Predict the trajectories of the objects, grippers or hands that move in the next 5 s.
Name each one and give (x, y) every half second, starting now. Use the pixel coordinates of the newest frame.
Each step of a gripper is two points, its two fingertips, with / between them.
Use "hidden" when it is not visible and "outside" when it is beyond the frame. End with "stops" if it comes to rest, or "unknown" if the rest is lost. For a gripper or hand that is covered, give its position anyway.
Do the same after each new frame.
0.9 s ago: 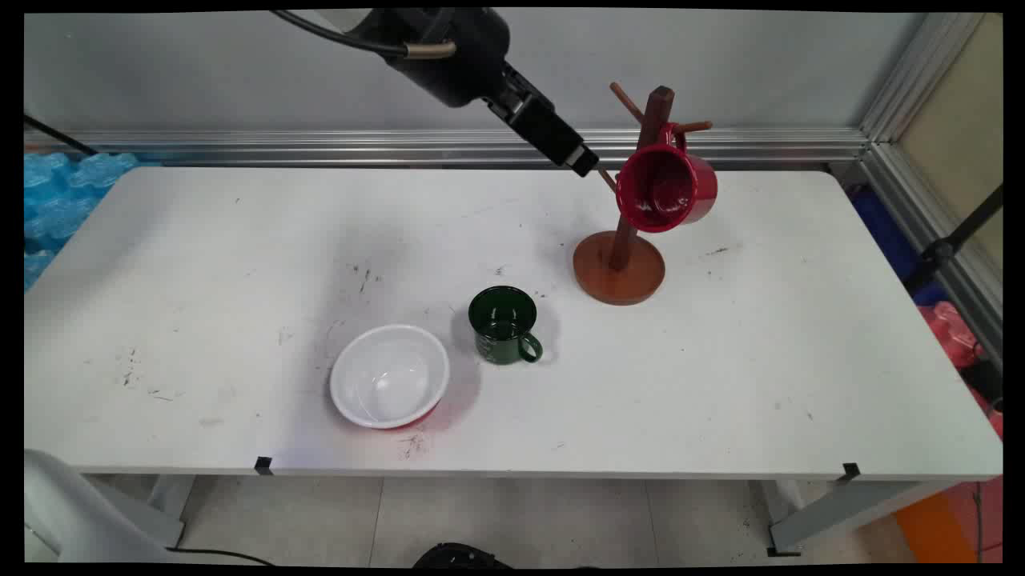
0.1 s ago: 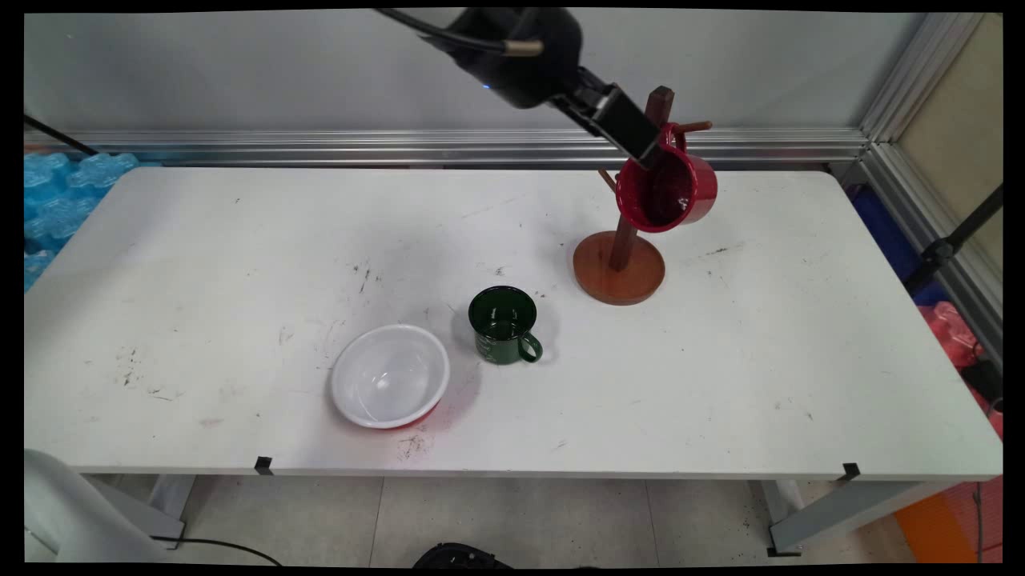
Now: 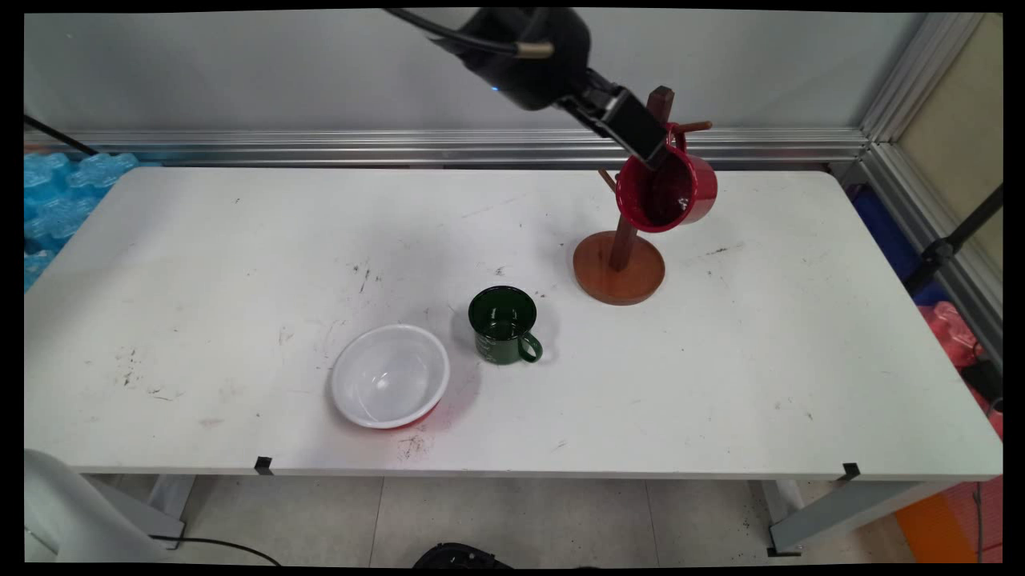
red mug: (666, 184) (666, 184) (666, 184) (666, 184) (666, 184) (666, 184) (662, 181) (667, 180) (674, 180) (682, 179) (700, 174)
gripper: (663, 163)/(642, 152) (692, 171)/(664, 156) (721, 186)/(685, 166) (735, 200)/(691, 177) (749, 214)/(698, 187) (729, 217)/(680, 193) (714, 211)/(672, 188) (719, 209)/(678, 185) (727, 207)/(686, 183) (735, 206)/(695, 180) (753, 204)/(713, 176)

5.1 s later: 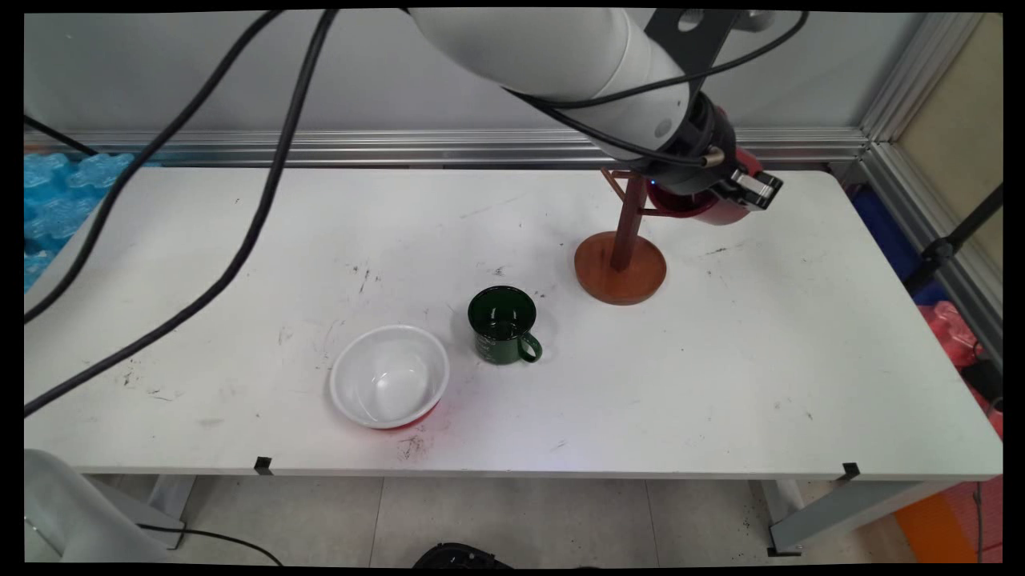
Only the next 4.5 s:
red mug: (705, 173) (713, 160) (691, 152) (632, 141) (554, 143) (476, 145) (468, 174) (465, 204) (464, 219) (464, 231)
gripper: (758, 203)/(717, 174) (761, 194)/(726, 162) (719, 195)/(702, 150) (648, 192)/(643, 136) (561, 190)/(565, 136) (475, 189)/(486, 136) (459, 211)/(475, 163) (449, 234)/(469, 193) (444, 247)/(467, 207) (441, 259)/(466, 219)

